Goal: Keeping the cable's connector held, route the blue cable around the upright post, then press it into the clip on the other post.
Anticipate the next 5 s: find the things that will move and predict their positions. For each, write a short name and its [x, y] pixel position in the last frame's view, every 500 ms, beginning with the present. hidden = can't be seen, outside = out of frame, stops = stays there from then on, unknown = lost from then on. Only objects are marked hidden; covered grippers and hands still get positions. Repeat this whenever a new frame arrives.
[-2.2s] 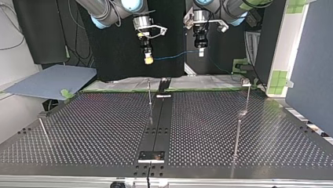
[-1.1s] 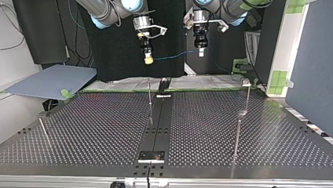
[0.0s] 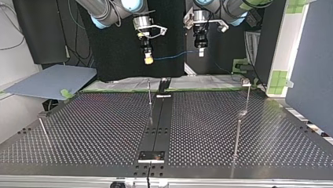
blue cable with connector: [191, 51] [191, 51] [191, 51] [191, 51] [191, 50] [191, 48] [191, 58] [193, 70] [195, 83] [200, 95] [208, 106]
robot's left gripper: [200, 54] [200, 54] [201, 55] [201, 55] [201, 50] [201, 48] [199, 50] [201, 58] [208, 71] [215, 80] [226, 91]
robot's right gripper: [149, 60] [149, 60] [149, 60] [149, 60] [145, 57] [143, 51] [151, 53] [153, 67] [148, 82] [153, 88] [160, 94]

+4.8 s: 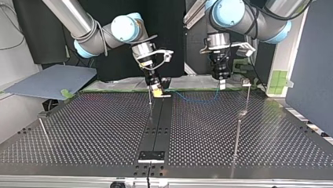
blue cable with connector: [204, 102] [214, 111] [221, 127] [228, 137] [229, 135] [225, 132] [221, 129] [219, 126] [215, 118] [214, 113] [213, 110]
robot's left gripper: [222, 87] [236, 99] [253, 118] [266, 132] [274, 144] [263, 142] [249, 134] [246, 134] [243, 132] [239, 130] [239, 129]
robot's right gripper: [158, 91] [162, 101] [164, 116] [169, 125] [172, 122] [172, 120] [174, 113] [172, 103] [167, 94] [165, 82] [162, 75]

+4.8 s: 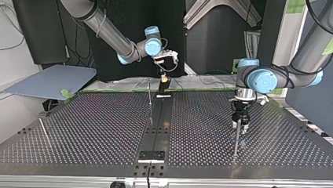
blue cable with connector: [213, 111] [212, 109] [210, 107] [209, 106] stops
robot's left gripper: [239, 129] [240, 129] [240, 128] [240, 128] [241, 128] [242, 128] [244, 125] [247, 125] [248, 124] [248, 124] [248, 121]
robot's right gripper: [164, 77] [158, 73] [151, 66] [145, 57] [141, 61] [138, 59] [135, 58] [132, 67] [134, 70] [135, 66] [133, 66]

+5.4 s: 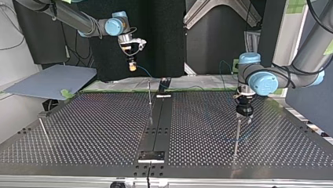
robot's left gripper: [244, 118] [240, 117] [236, 113] [228, 103] [225, 102] [227, 107] [230, 101] [239, 98] [248, 106] [244, 105] [244, 105]

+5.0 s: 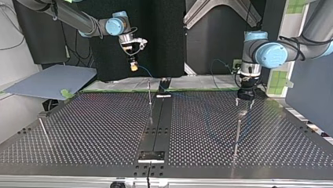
robot's left gripper: [244, 105] [242, 96] [248, 101] [250, 105] [247, 111] [248, 121] [250, 120] [253, 112] [242, 104] [230, 90] [229, 94]

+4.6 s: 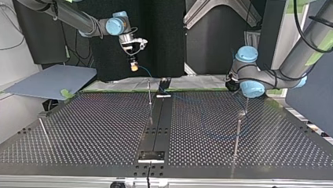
robot's left gripper: [230, 89] [229, 95] [230, 100] [232, 97] [234, 95] [239, 100] [241, 96] [241, 94] [240, 91] [239, 83] [239, 81]

